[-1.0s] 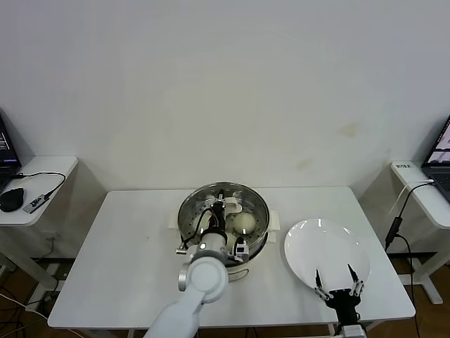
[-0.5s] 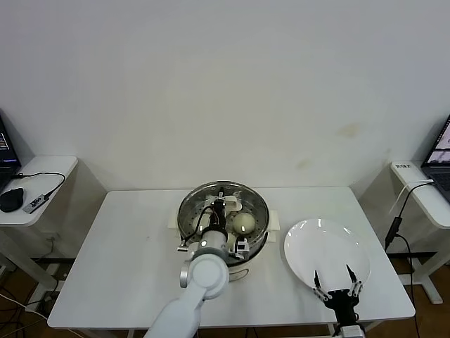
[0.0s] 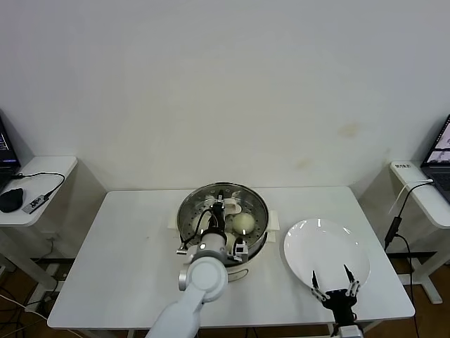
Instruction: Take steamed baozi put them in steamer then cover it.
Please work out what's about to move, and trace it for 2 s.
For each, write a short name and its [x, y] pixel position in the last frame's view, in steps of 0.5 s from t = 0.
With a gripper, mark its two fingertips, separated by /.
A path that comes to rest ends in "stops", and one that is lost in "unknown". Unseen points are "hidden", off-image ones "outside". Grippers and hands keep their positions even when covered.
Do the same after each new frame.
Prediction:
robot's left gripper: [222, 190]/[223, 192] [219, 186]/[221, 200] [205, 195]/[215, 217] [155, 225]/[185, 240] [113, 262]/[147, 261]
robot's right gripper: [344, 265]/[315, 270] [344, 264]/[314, 269] [347, 265]/[317, 271] [344, 261]/[315, 268] [338, 271]/[309, 280]

